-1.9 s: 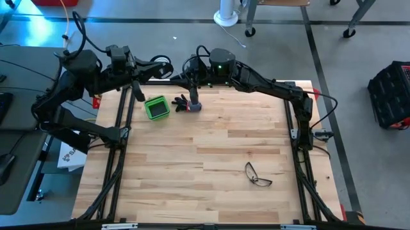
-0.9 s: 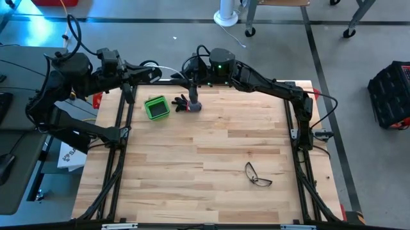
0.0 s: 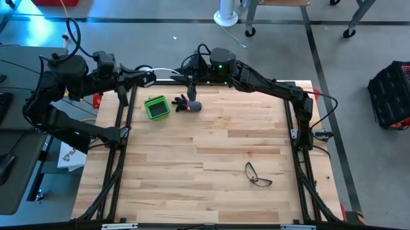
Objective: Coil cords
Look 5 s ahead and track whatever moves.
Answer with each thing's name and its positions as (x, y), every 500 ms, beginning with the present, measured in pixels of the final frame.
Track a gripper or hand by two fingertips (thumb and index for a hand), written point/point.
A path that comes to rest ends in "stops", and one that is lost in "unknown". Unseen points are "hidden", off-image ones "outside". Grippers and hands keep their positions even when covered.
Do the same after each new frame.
spool of white cord: (145, 76) (145, 77) (144, 76) (147, 75) (156, 73) (164, 75) (165, 79) (164, 79) (161, 81) (162, 92) (173, 115)
robot's left gripper: (146, 73)/(146, 73) (146, 74)/(146, 74) (144, 73)/(144, 73) (145, 72)/(145, 72) (159, 68)/(159, 68) (164, 70)/(164, 70) (167, 75)/(167, 75) (166, 74)/(166, 74) (160, 75)/(160, 75) (161, 85)/(161, 85) (176, 111)/(176, 111)
robot's right gripper: (171, 77)/(172, 73) (171, 77)/(172, 72) (172, 76)/(173, 72) (172, 74)/(172, 74) (169, 85)/(169, 85) (167, 89)/(167, 89) (165, 97)/(166, 91) (171, 97)/(173, 89) (177, 84)/(180, 76) (182, 85)/(185, 77) (207, 106)/(208, 99)

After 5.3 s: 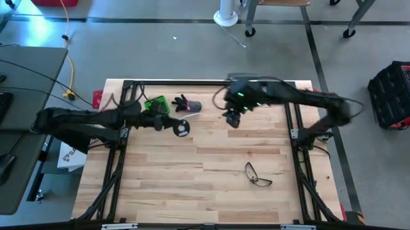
spool of white cord: (181, 128) (185, 140) (189, 152) (199, 159) (201, 153) (202, 148) stops
robot's left gripper: (182, 122)/(182, 122) (182, 134)/(182, 134) (188, 148)/(188, 148) (202, 153)/(202, 153) (202, 149)/(204, 149) (202, 134)/(204, 134) (197, 135)/(198, 135) (180, 125)/(180, 124) (178, 121)/(176, 122) (182, 123)/(182, 123) (178, 129)/(178, 129)
robot's right gripper: (221, 116)/(223, 109) (222, 131)/(225, 128) (218, 138)/(221, 134) (218, 141)/(222, 137) (220, 142)/(223, 138) (220, 140)/(223, 136) (220, 137)/(224, 133) (226, 124)/(229, 121) (240, 114)/(241, 112) (255, 111)/(255, 111) (246, 118)/(246, 118)

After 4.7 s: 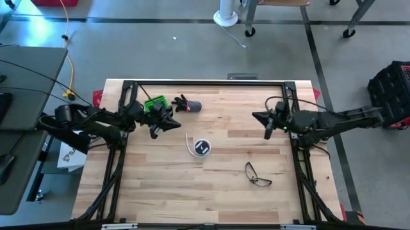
robot's left gripper: (181, 125)/(181, 125) (180, 136)/(180, 136) (178, 140)/(178, 140) (178, 139)/(178, 139) (173, 134)/(173, 134) (167, 131)/(167, 131) (163, 133)/(163, 133) stops
robot's right gripper: (253, 113)/(253, 113) (246, 125)/(246, 125) (249, 131)/(249, 131) (252, 135)/(252, 135) (252, 133)/(252, 133) (258, 125)/(258, 125) stops

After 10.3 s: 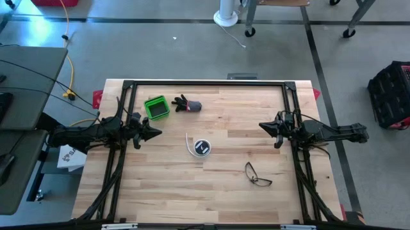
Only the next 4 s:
human hand: outside outside outside outside outside outside (0, 164)/(8, 151) (0, 167)/(2, 158) (0, 169)/(2, 159)

